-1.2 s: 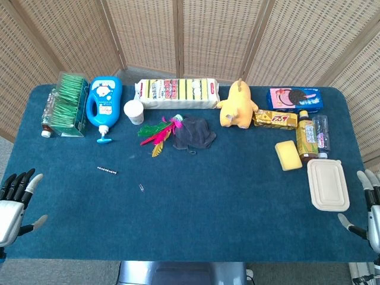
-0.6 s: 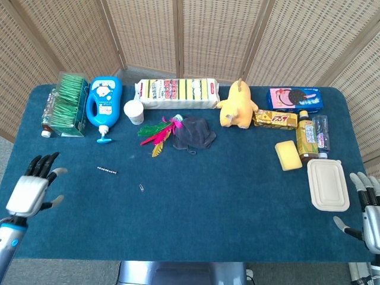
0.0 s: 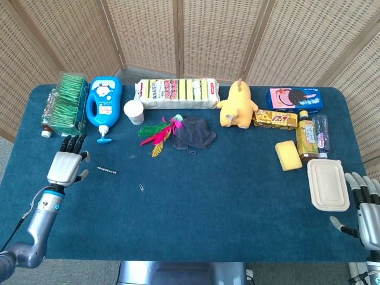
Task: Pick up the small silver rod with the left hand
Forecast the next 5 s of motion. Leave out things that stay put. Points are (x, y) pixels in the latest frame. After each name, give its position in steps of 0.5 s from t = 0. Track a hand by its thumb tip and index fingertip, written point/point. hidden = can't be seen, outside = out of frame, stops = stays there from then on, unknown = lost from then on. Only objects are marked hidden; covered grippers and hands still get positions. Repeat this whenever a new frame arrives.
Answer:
small silver beaded rod: (107, 170) (107, 170) (107, 170) (107, 170) (107, 170) (107, 170) (107, 170) (107, 172) (107, 170) (110, 168) (121, 172)
left hand: (87, 171)/(88, 160) (93, 168)/(95, 161) (93, 169)/(95, 163) (97, 170)/(98, 164) (99, 169)/(100, 164) (101, 169)/(102, 164) (102, 169)/(103, 165) (102, 170)/(103, 166) (101, 167)/(102, 163) (104, 166)/(105, 162) (117, 169)/(119, 166)

